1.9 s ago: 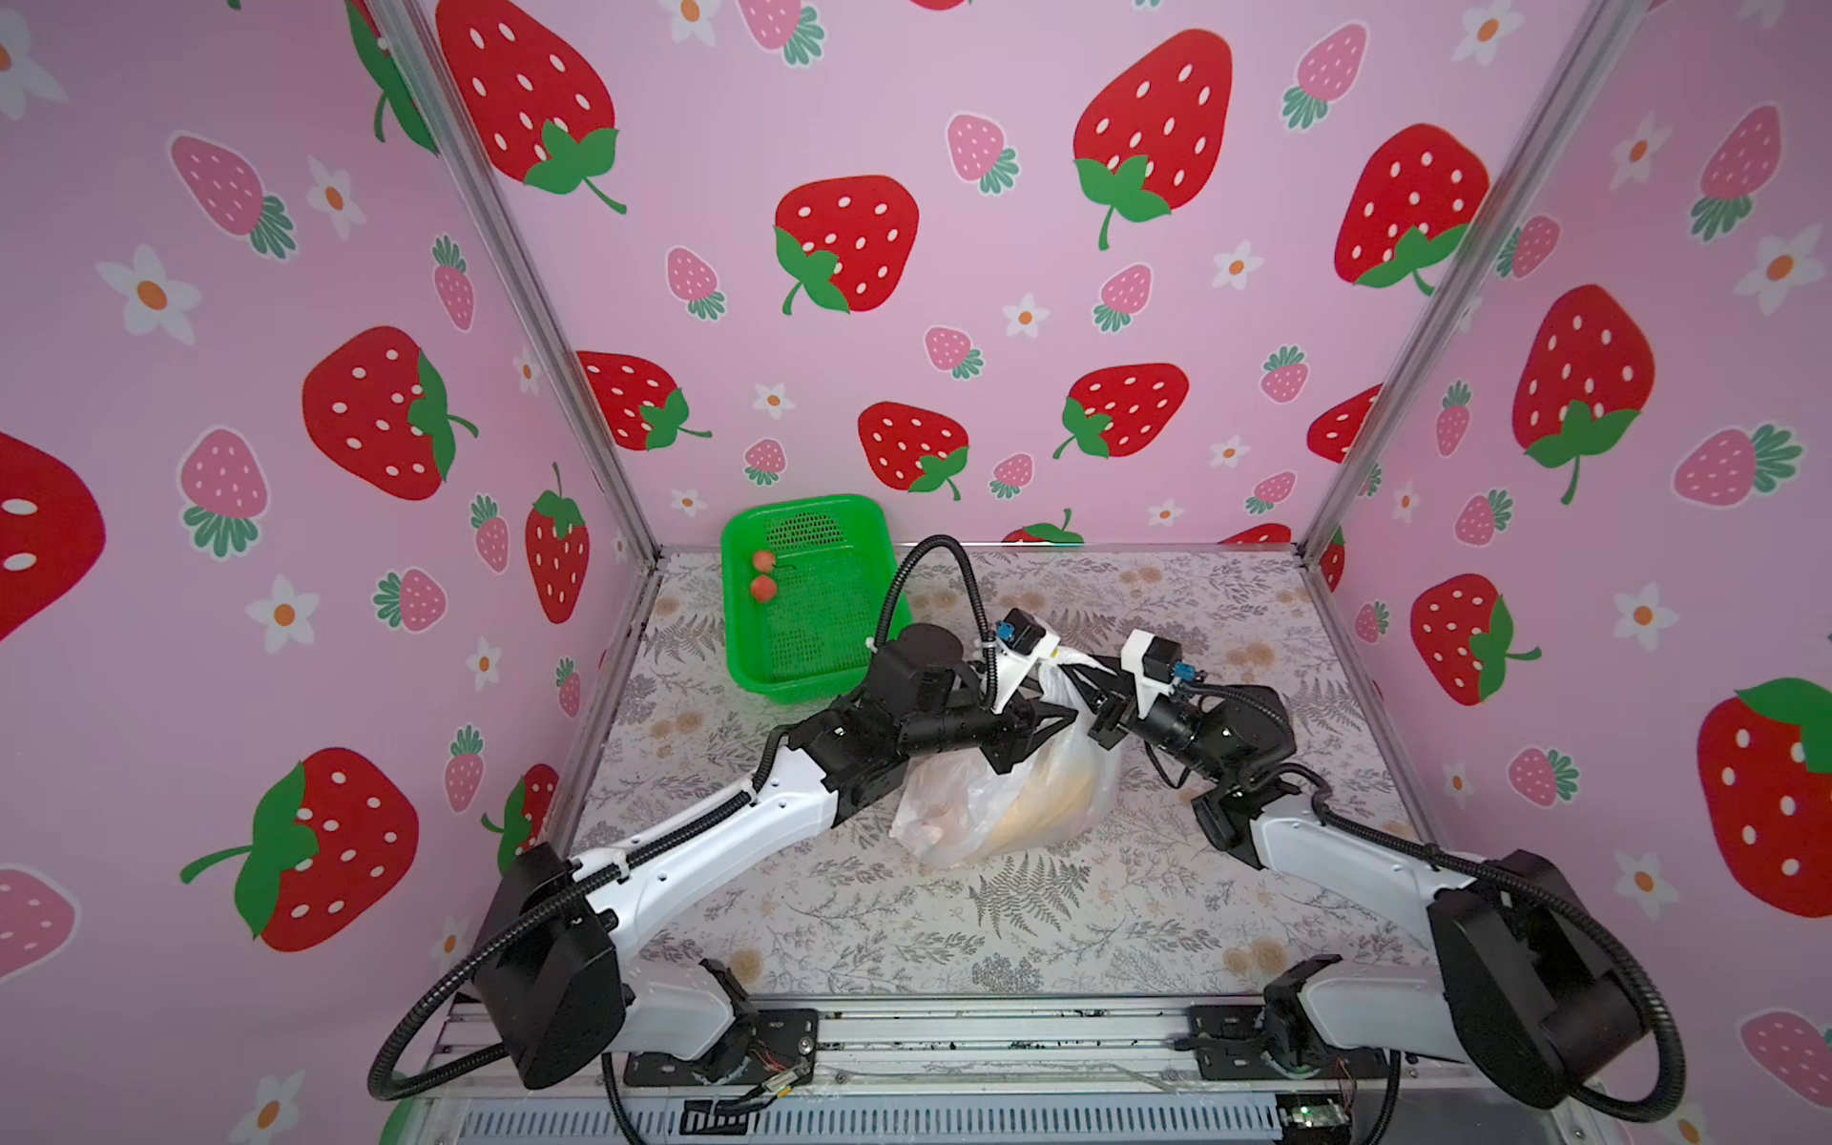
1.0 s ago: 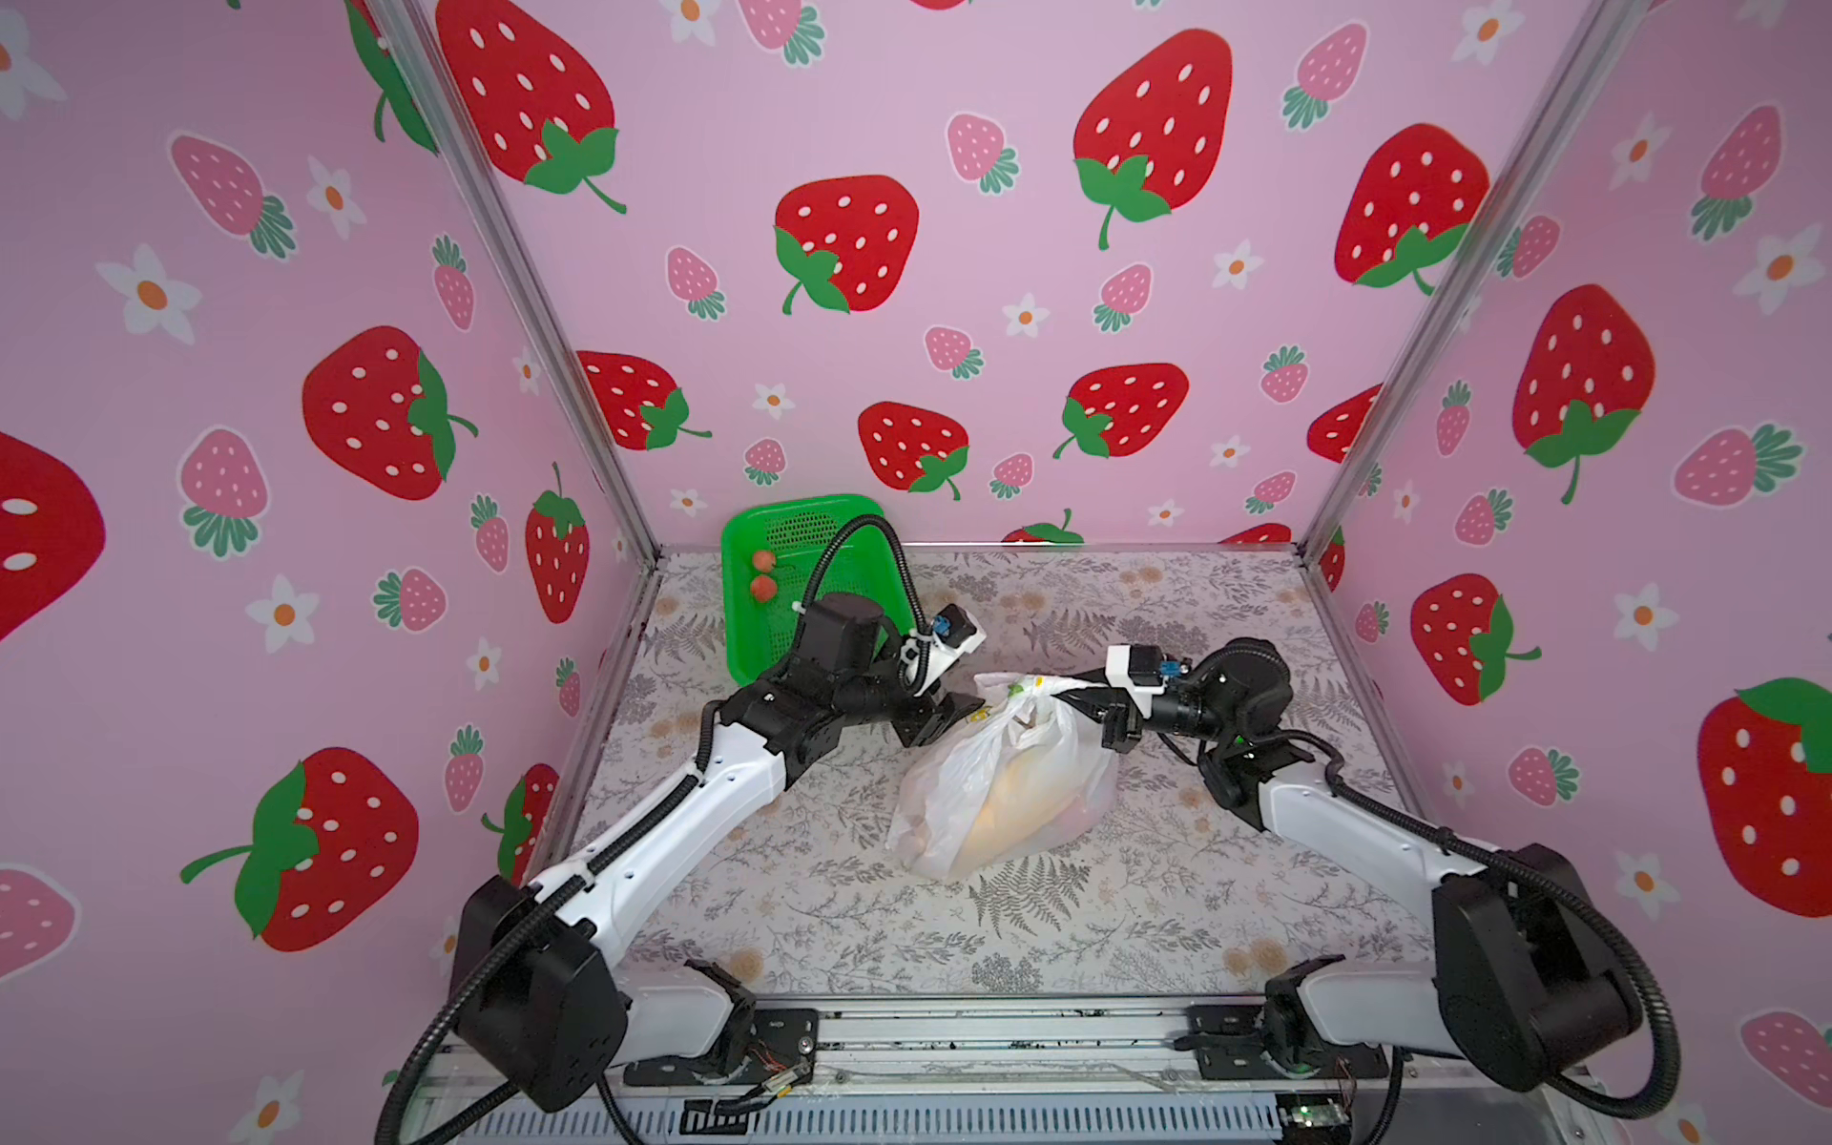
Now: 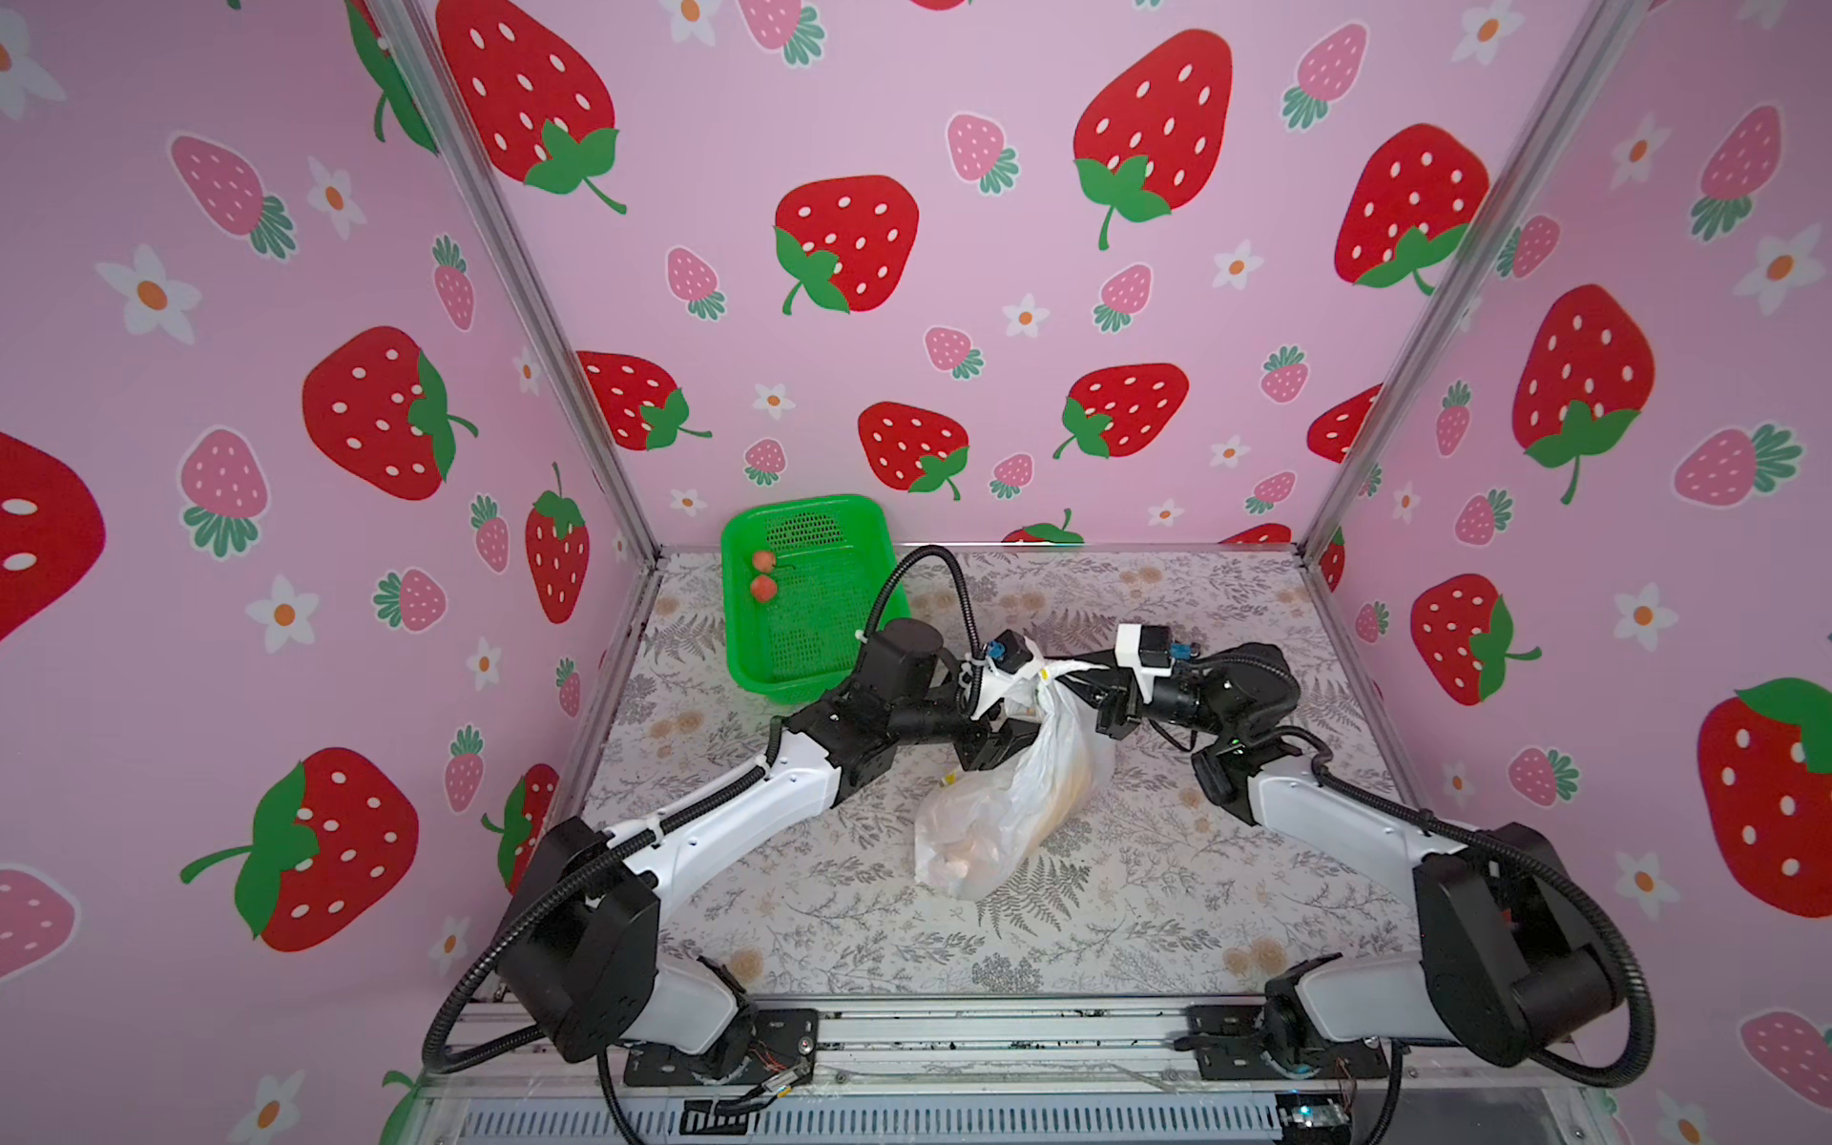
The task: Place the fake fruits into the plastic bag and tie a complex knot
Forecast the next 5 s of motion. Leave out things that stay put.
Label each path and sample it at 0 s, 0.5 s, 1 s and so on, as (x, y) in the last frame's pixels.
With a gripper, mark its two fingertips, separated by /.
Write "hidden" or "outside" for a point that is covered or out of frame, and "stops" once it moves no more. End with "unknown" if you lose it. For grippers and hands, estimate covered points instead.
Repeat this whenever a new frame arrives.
robot's left gripper: (1031, 695)/(1049, 733) (1018, 690)/(1040, 735) (973, 674)/(995, 724) (985, 675)/(993, 697) (994, 685)/(999, 698) (1000, 690)/(1000, 691) (988, 663)/(989, 663) (983, 662)/(991, 677) (993, 672)/(1000, 688) (998, 677)/(998, 678) (992, 670)/(992, 670)
robot's right gripper: (1038, 667)/(1038, 667) (1040, 679)/(1040, 678) (1037, 683)/(1037, 683) (1036, 681)/(1036, 681) (1036, 681)/(1036, 680) (1036, 679)/(1036, 678) (1040, 671)/(1042, 662) (1042, 664)/(1042, 663) (1042, 663)/(1042, 663) (1042, 663)/(1042, 663) (1073, 690)/(1092, 659)

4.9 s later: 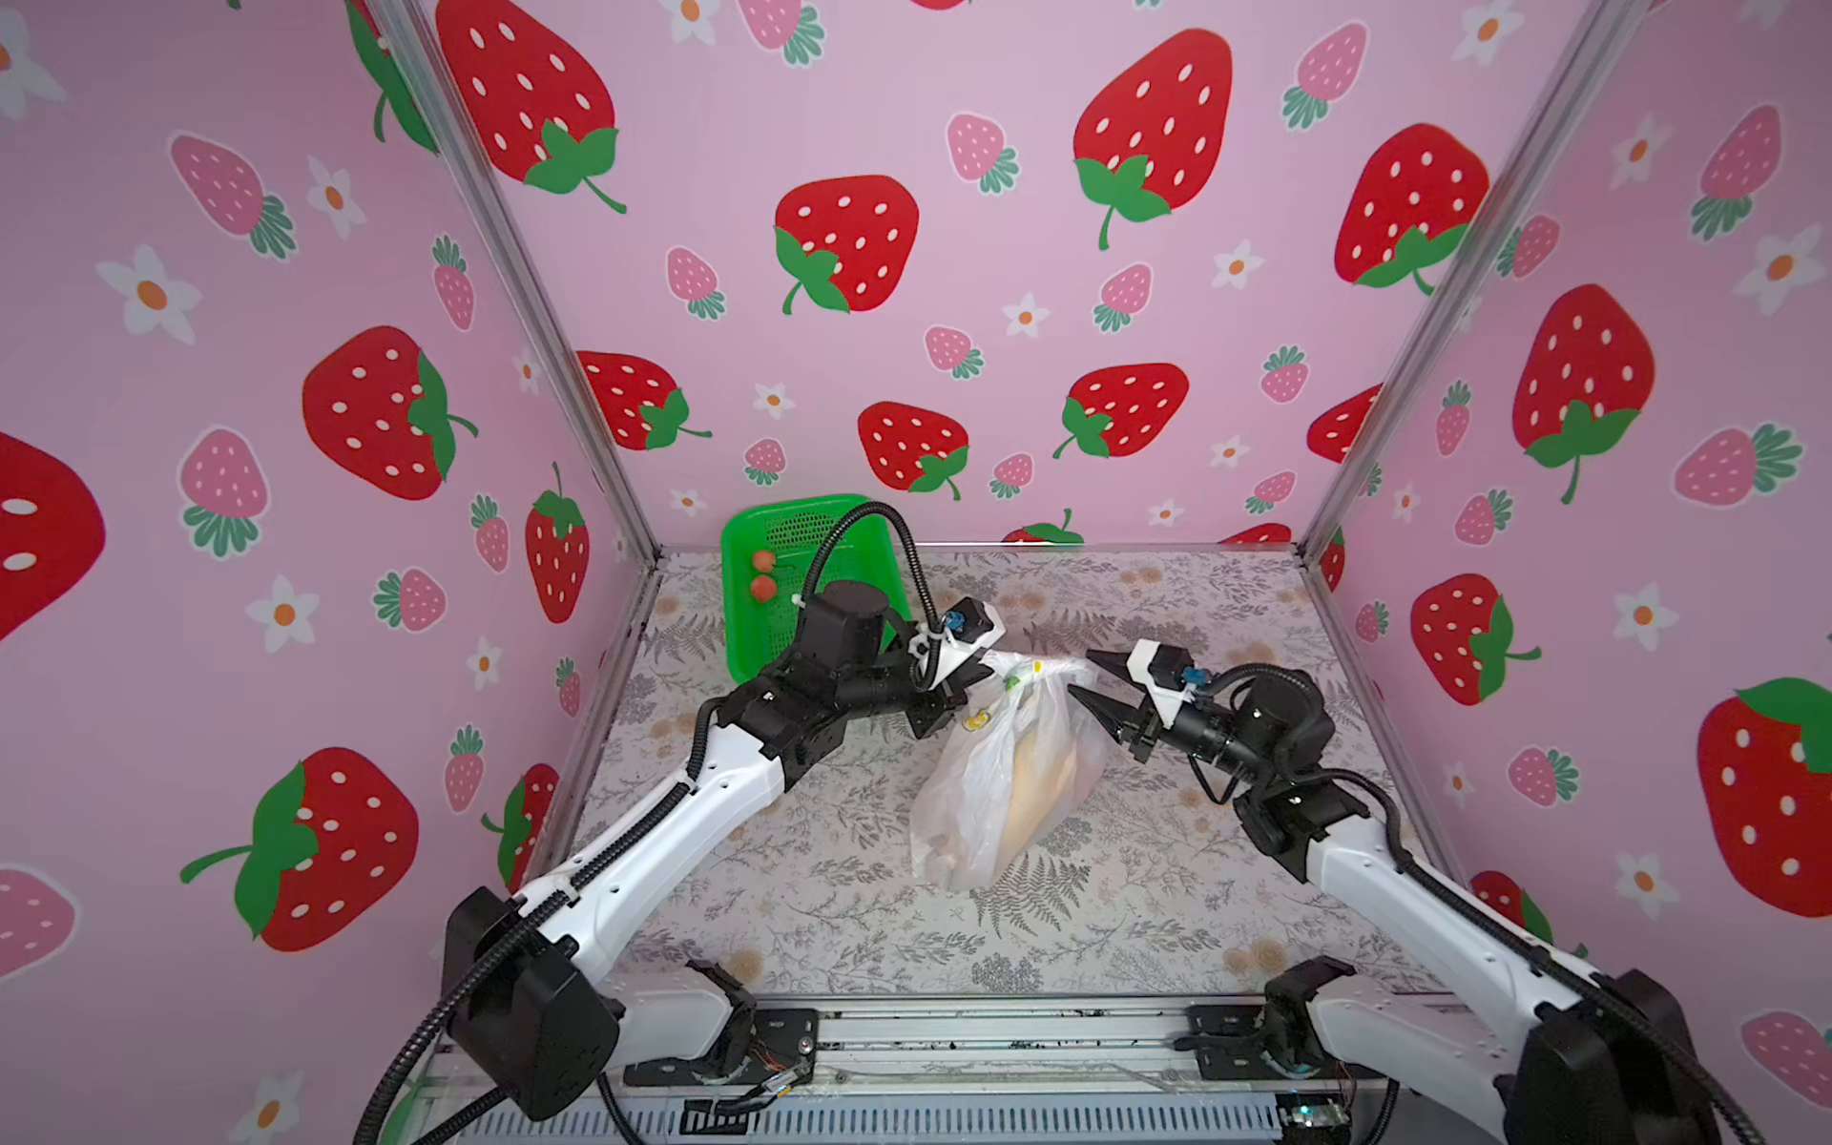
robot's left gripper: (992, 670)/(992, 670) (993, 670)/(993, 671) (993, 671)/(994, 672) (994, 672)/(994, 672) (949, 644)/(949, 644) (887, 675)/(887, 676) (851, 666)/(882, 673) (706, 705)/(783, 692) (721, 736)/(790, 729) (728, 722)/(794, 717) (730, 717)/(796, 712)
robot's right gripper: (1065, 687)/(1081, 657) (1085, 694)/(1101, 674) (1067, 688)/(1083, 666) (1068, 670)/(1072, 664) (1106, 693)/(1106, 693) (1146, 733)/(1146, 733) (1163, 726)/(1186, 727) (1222, 695)/(1298, 712) (1213, 706)/(1287, 719) (1208, 698)/(1278, 704) (1204, 695)/(1274, 698)

